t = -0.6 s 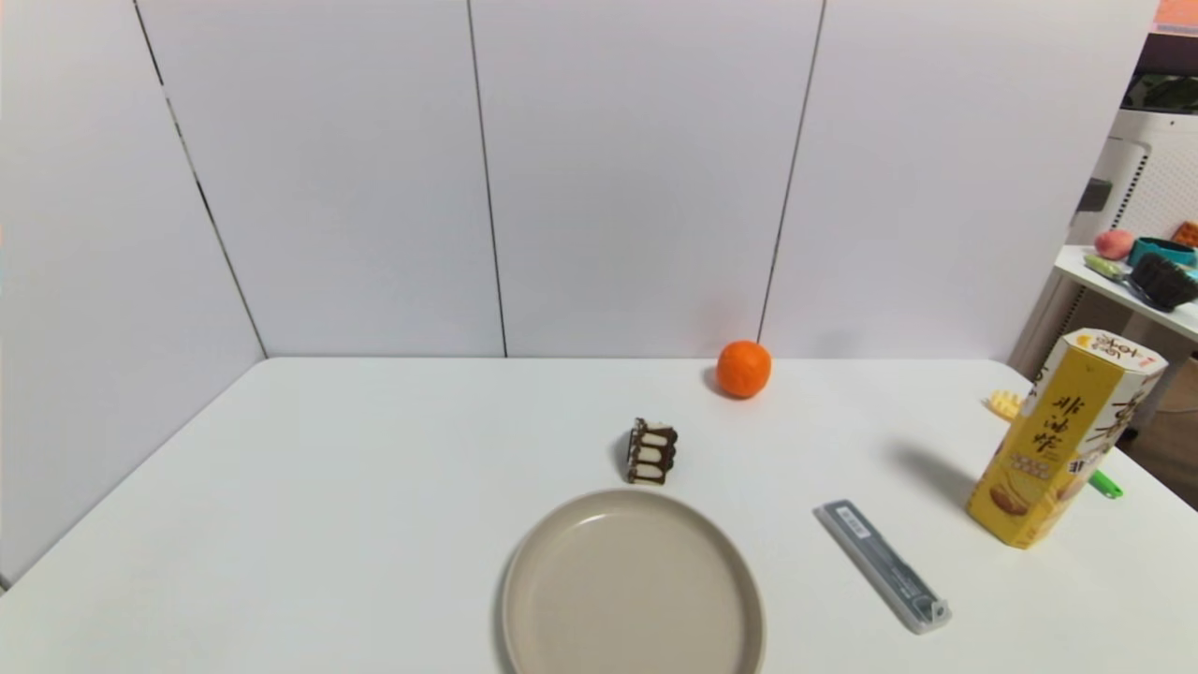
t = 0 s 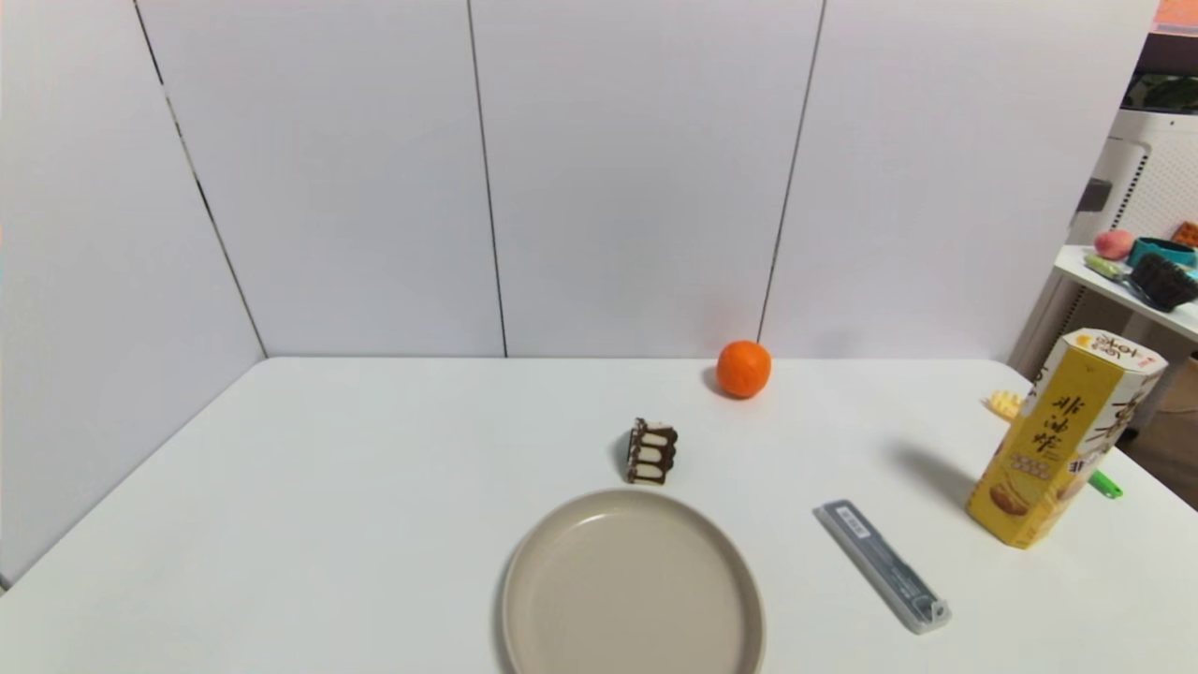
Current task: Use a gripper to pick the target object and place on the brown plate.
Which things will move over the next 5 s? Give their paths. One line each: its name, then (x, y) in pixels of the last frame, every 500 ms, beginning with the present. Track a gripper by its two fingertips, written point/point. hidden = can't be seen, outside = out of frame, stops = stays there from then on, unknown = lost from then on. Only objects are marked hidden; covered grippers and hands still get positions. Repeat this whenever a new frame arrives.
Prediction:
yellow chip box: (1065, 438) (1065, 438) (1065, 438) (1065, 438) (1063, 438) (1058, 435) (1071, 431) (979, 416) (888, 401) (791, 415) (713, 468)
robot's right gripper: outside (1177, 452)/outside (1118, 447)/outside (1073, 445)/outside (1034, 421)/(1148, 409) (1013, 417)/(1119, 404) (1036, 415)/(1092, 408) (1027, 384)/(1078, 376) (891, 348)/(935, 336) (757, 408)/(797, 384) (676, 460)/(715, 428)

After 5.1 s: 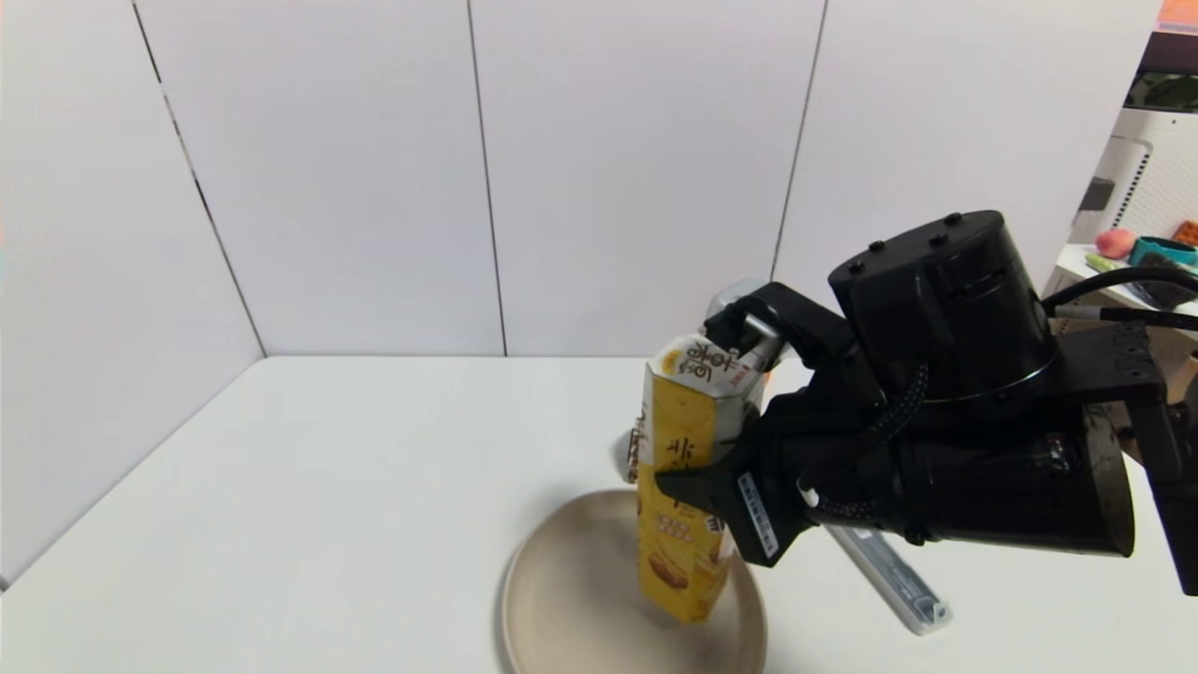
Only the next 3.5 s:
yellow chip box: (696, 479) (696, 523) (699, 528) stops
robot's right gripper: (669, 470)/(708, 438) (653, 489)/(710, 441) (686, 497)/(757, 434) (904, 573)/(984, 513) outside outside outside outside

